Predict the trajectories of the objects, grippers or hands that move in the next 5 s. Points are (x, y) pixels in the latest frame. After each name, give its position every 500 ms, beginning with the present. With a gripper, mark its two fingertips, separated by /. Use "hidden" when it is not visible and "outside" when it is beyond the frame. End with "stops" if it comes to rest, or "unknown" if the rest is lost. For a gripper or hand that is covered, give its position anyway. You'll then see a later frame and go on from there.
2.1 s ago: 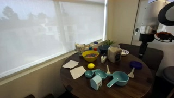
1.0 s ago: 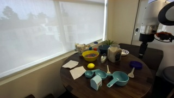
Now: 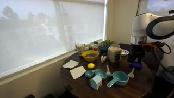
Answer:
white plastic spoon: (132, 73) (132, 73) (132, 73) (132, 73) (132, 73) (132, 73) (133, 74) (135, 74) (133, 71) (132, 67) (132, 64)
gripper: (139, 62)/(131, 66) (137, 66)/(126, 67) (136, 66)/(125, 66) (136, 66)/(125, 66) (137, 66)/(125, 66) (138, 68)/(126, 67) (135, 69)/(129, 69) (132, 69)/(131, 69) (132, 68)/(130, 68) (131, 61)/(129, 61) (130, 60)/(129, 60)

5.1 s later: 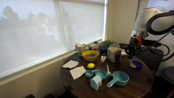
white plastic spoon: (132, 63) (128, 50) (127, 48) (123, 44) (118, 40) (116, 41) (115, 42) (114, 44) (114, 45) stops
gripper: (130, 59)/(129, 58) (127, 44)/(125, 44) (126, 43)/(125, 43) (122, 34)/(121, 34) (118, 35)/(117, 35) (116, 36)/(115, 36) (115, 37)/(114, 37) (114, 38)/(113, 38) (114, 40)/(113, 40) (116, 40)/(115, 40) (117, 40)/(116, 40)

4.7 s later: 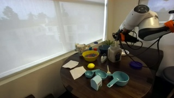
white plastic spoon: (116, 45) (116, 45) (116, 44) (117, 43) (117, 42) (116, 42) (116, 42) (117, 42) (124, 42) (137, 47) (141, 50)
gripper: (116, 40)/(115, 40) (117, 40)/(116, 40) (118, 41)/(116, 40) (119, 38)/(118, 38) (120, 38)/(119, 38) (121, 39)/(119, 38) (121, 39)/(120, 38) (122, 39)/(120, 39) (126, 39)/(125, 39) (137, 44)/(135, 43) (145, 49)/(143, 48)

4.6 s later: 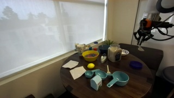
white plastic spoon: (140, 48) (141, 51) (142, 53) (142, 56) (138, 58) (136, 59) (136, 59) (136, 59) (134, 60) (132, 60) (132, 59)
gripper: (139, 45)/(138, 45) (145, 49)/(143, 49) (146, 49)/(144, 49) (141, 52)/(140, 51) (137, 54)/(135, 53) (135, 54)/(133, 54) (134, 54)/(133, 54) (133, 55)/(132, 54) (131, 55)/(130, 55) (129, 55)/(129, 54) (129, 54)/(128, 54)

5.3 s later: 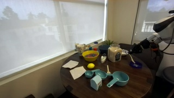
white plastic spoon: (132, 59) (133, 59) (133, 59) (134, 59) (135, 59) (136, 57) (134, 55) (130, 51) (127, 55) (124, 58) (124, 58)
gripper: (129, 54)/(129, 54) (130, 54)/(129, 53) (130, 54)/(130, 54) (130, 54)/(130, 53) (131, 55)/(131, 54) (132, 52)/(132, 51) (131, 51)/(131, 50) (127, 48)/(127, 47) (123, 51)/(122, 50) (122, 54)/(121, 53) (122, 54)/(121, 53)

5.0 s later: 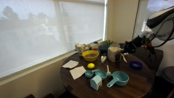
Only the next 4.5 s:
white plastic spoon: (124, 58) (123, 60) (123, 67) (123, 69) stops
gripper: (122, 54)/(121, 53) (122, 57)/(121, 56) (122, 64)/(121, 63) (124, 66)/(121, 65) (126, 64)/(119, 60) (132, 61)/(122, 56) (133, 62)/(123, 58) (134, 63)/(125, 59) (135, 62)/(125, 59) (137, 61)/(128, 60)

